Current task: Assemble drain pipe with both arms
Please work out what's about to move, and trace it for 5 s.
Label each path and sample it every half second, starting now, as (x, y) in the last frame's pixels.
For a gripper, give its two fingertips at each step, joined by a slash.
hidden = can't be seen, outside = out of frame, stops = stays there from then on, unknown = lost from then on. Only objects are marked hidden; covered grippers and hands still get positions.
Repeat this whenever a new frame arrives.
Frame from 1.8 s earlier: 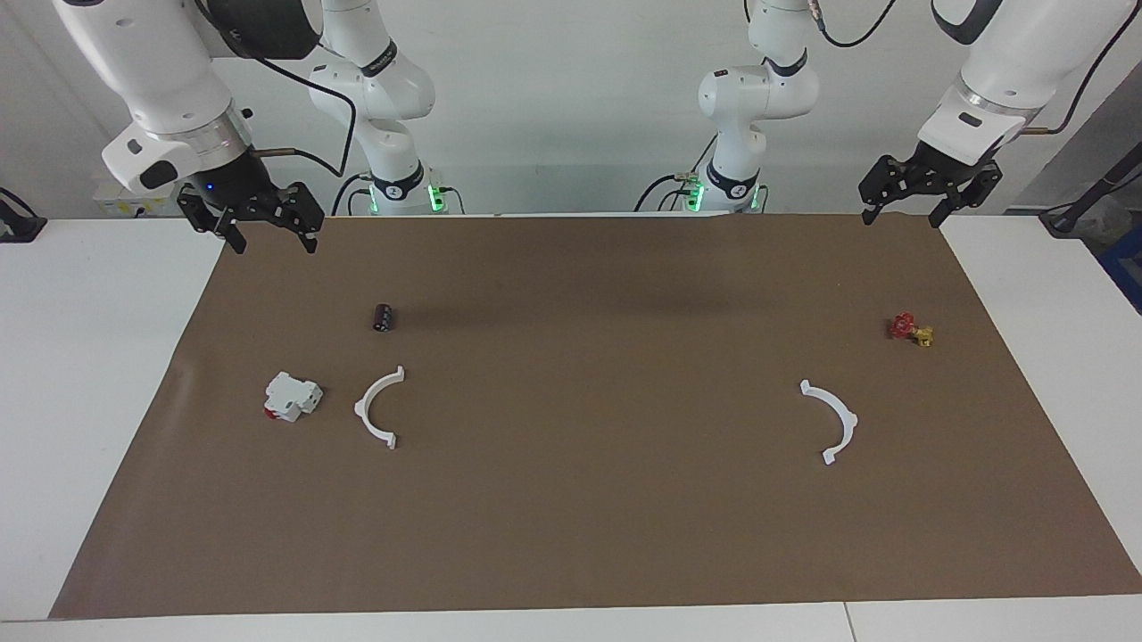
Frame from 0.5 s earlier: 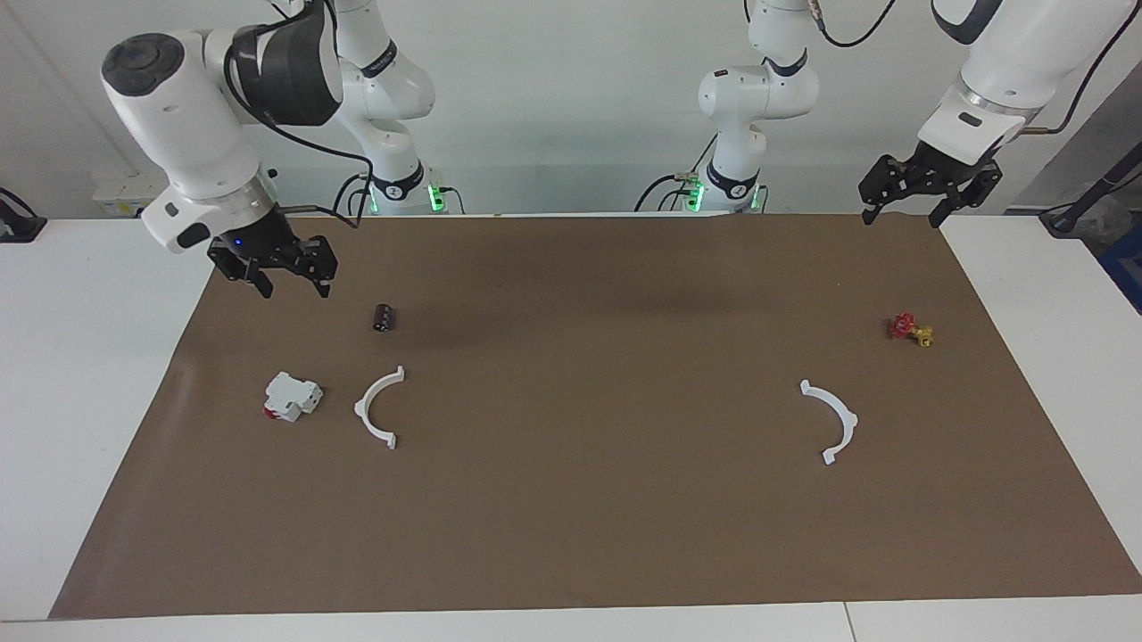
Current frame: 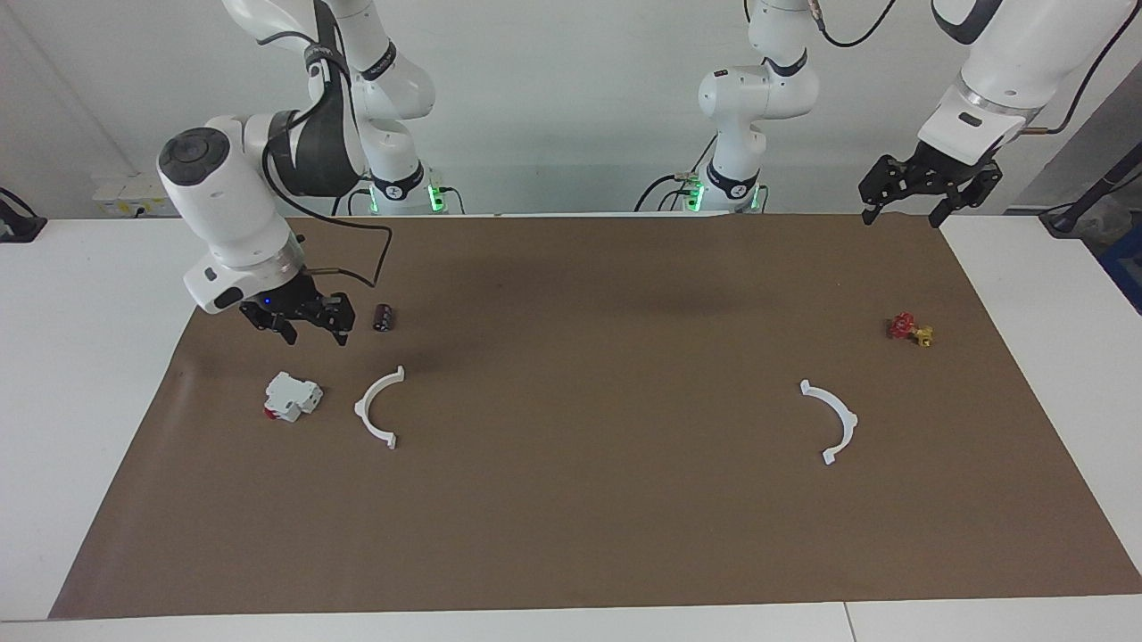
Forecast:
white half-ring pipe clamp: (377, 407) (377, 407) (377, 407) (374, 404) (378, 401) (398, 396) (502, 376) (577, 374) (610, 379) stops
robot's right gripper: (312, 361)/(355, 365) (340, 392)/(377, 402) (350, 392)/(384, 402) (362, 397)/(371, 400) (369, 393)/(373, 394) (400, 386)/(403, 387) (486, 366)/(490, 368) (580, 365)/(584, 365) (599, 371)/(602, 372) (603, 375)/(607, 376) (590, 371)/(619, 379)

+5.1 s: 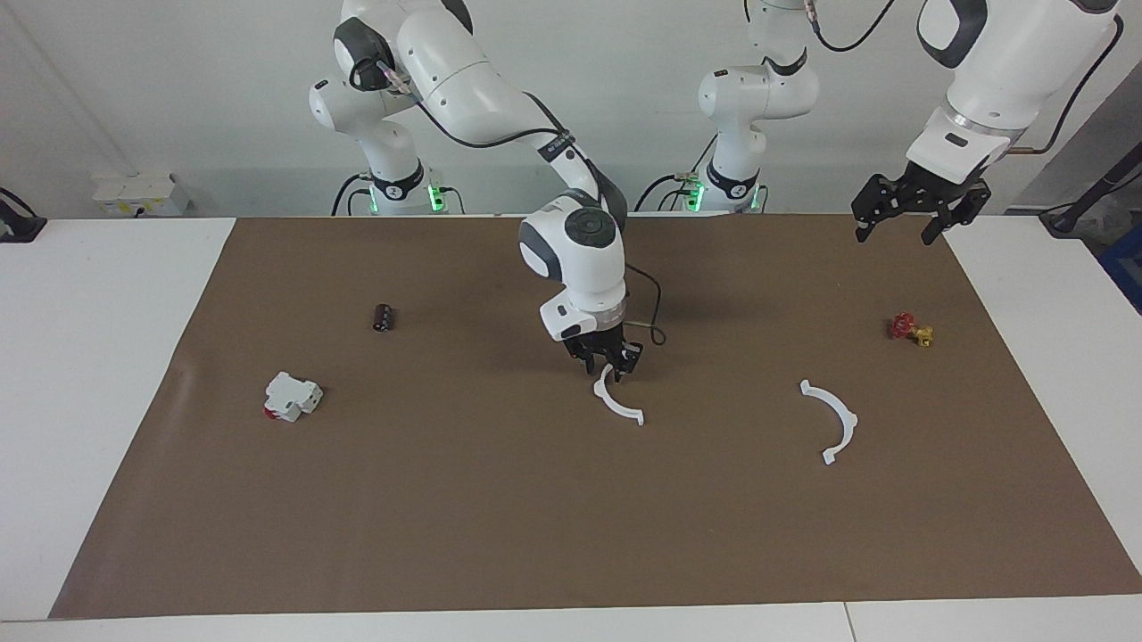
white half-ring pipe clamp: (833, 419) (833, 419) (833, 419) (833, 419) (833, 419) (832, 419) (819, 418) (778, 416) (704, 400) (668, 385) (656, 383)
robot's left gripper: (868, 248)/(929, 248) (857, 309)/(916, 310) (857, 373)/(911, 372) (841, 415)/(886, 414) (837, 421)/(871, 421) (840, 422)/(861, 421) (838, 422)/(849, 422) (780, 419)/(791, 419) (715, 403)/(725, 401) (677, 384)/(687, 382) (664, 380)/(674, 379)
robot's right gripper: (587, 369)/(624, 379) (536, 359)/(578, 372) (425, 332)/(475, 342) (349, 292)/(407, 300) (289, 253)/(350, 255) (240, 249)/(303, 247) (239, 250)/(302, 247) (228, 271)/(294, 269) stops

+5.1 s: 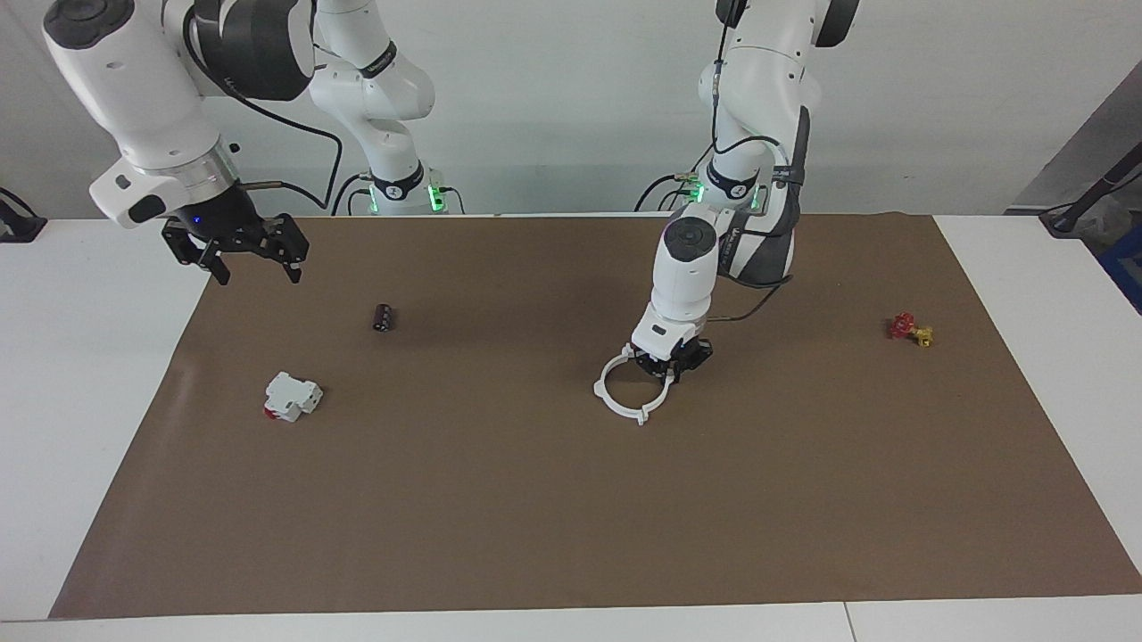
robot's left gripper: (663, 381)/(673, 380) (661, 381)/(671, 380) (660, 384)/(670, 383) (660, 384)/(670, 383) (660, 385)/(670, 384) (656, 386)/(674, 384) (643, 385)/(688, 380) (690, 382)/(740, 374) (755, 362)/(808, 359) (841, 307)/(898, 307) (884, 245)/(948, 245)

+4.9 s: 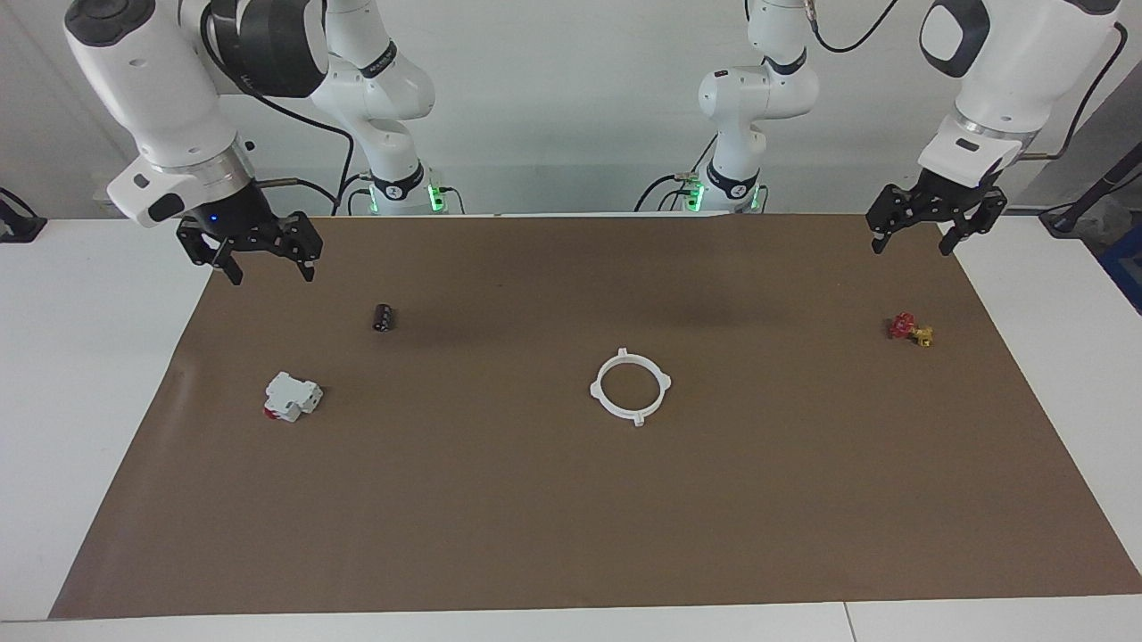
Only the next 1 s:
robot's left gripper: (880, 249)/(944, 249) (887, 227)/(952, 229) (881, 227)/(944, 229)

